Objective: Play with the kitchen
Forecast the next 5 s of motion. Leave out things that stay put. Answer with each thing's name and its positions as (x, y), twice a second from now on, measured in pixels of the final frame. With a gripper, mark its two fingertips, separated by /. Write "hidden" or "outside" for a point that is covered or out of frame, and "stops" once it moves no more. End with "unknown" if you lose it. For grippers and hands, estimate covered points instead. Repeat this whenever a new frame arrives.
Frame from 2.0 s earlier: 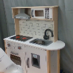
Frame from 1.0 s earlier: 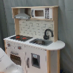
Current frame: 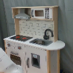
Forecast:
robot gripper: (2, 50)/(6, 55) (3, 49)/(8, 54) (5, 48)/(9, 53) (6, 47)/(10, 52) (5, 47)/(11, 50) (6, 46)/(12, 49) (6, 46)/(12, 48) (6, 45)/(12, 47) (6, 45)/(12, 47) (6, 44)/(12, 46) (7, 44)/(12, 46)

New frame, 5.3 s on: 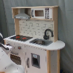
robot gripper: (7, 45)/(12, 46) (7, 45)/(11, 46) (6, 44)/(12, 46) (6, 44)/(12, 46) (7, 44)/(12, 46) (7, 44)/(11, 46) (7, 44)/(10, 46) (7, 44)/(10, 46) (7, 44)/(10, 46) (7, 43)/(10, 47) (7, 43)/(10, 47)

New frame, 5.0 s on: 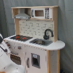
robot gripper: (7, 43)/(10, 47) (7, 42)/(10, 48) (6, 44)/(9, 50) (5, 46)/(9, 52) (5, 47)/(9, 53) (6, 47)/(11, 53) (9, 46)/(13, 52) (11, 46)/(15, 52) (12, 46)/(16, 52) (14, 46)/(17, 52) (15, 46)/(19, 52)

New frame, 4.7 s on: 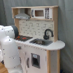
robot gripper: (14, 46)/(18, 52) (16, 46)/(20, 52) (17, 46)/(21, 51) (17, 46)/(22, 51) (17, 46)/(23, 50) (17, 46)/(23, 50) (17, 46)/(22, 50) (17, 46)/(22, 50) (17, 46)/(23, 50) (17, 46)/(23, 49) (16, 47)/(23, 49)

